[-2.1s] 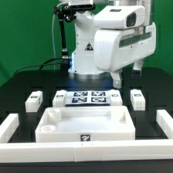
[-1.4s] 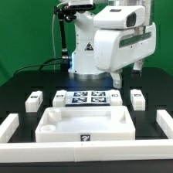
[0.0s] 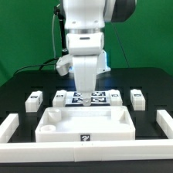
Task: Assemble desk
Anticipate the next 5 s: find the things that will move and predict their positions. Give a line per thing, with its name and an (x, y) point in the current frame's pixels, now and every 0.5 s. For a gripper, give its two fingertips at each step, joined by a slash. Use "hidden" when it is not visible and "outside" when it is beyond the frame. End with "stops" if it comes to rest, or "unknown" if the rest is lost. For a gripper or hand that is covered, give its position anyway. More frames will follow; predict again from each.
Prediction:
white square tabletop: (85, 125) (85, 125) (85, 126) (82, 128) (84, 128) (104, 129) (119, 129) stops
gripper: (86, 105)/(86, 95) (85, 122)/(86, 111) (85, 118)/(86, 115) (85, 117)/(85, 116) (86, 117)/(86, 116) (112, 119)/(112, 119) (115, 119)/(115, 118) (116, 124)/(114, 114) (116, 125)/(114, 113) (116, 124)/(115, 112) (125, 101)/(132, 92)

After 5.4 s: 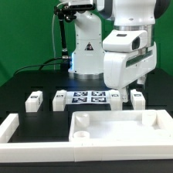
gripper: (127, 100)/(139, 92) (133, 98)/(156, 94) (131, 98)/(157, 95) (132, 97)/(158, 94) (130, 94)/(155, 92) (133, 97)/(158, 96) (135, 100)/(159, 99) (130, 100)/(154, 100) (131, 103)/(153, 102) (137, 103)/(147, 102) (137, 103)/(147, 102)

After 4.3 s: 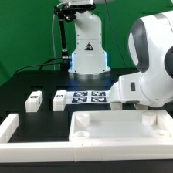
white table leg with tags: (139, 100) (140, 100) (140, 91) (141, 76) (145, 67) (146, 58) (151, 65) (159, 70) (157, 76) (157, 80) (160, 90)
gripper: (135, 103)/(149, 102) (137, 103)/(147, 102) (136, 94)/(146, 93) (139, 70)/(151, 69) (140, 69)/(152, 67) (140, 51)/(154, 49) (144, 55)/(159, 53) (154, 53)/(169, 51) (148, 60)/(162, 58) (148, 62)/(162, 61) (153, 74)/(168, 72)

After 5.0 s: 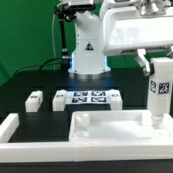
white table leg with tags: (160, 90) (161, 99) (163, 103) (164, 106) (163, 108) stops
gripper: (153, 74)/(168, 72) (154, 84)/(168, 82) (158, 87)/(171, 85) (157, 93)/(171, 91) (159, 91)/(171, 90) (152, 92)/outside (150, 93)/outside (146, 87)/outside (146, 86)/outside (147, 95)/outside (154, 94)/outside

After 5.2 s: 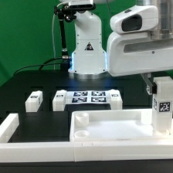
gripper: (156, 93)/(171, 92) (155, 92)/(171, 93) (155, 91)/(167, 94) (154, 90)/(170, 95) (148, 92)/outside (146, 94)/outside (144, 94)/outside (144, 95)/(171, 88) (152, 92)/(167, 90) (155, 91)/(170, 92) (165, 90)/outside

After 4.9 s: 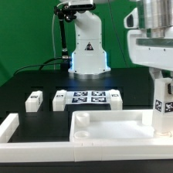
gripper: (162, 90)/(171, 93) (166, 90)/outside (153, 91)/outside (149, 93)/outside (153, 93)/outside (157, 92)/outside (162, 92)/outside (162, 91)/outside (150, 91)/outside (148, 97)/outside (150, 97)/outside

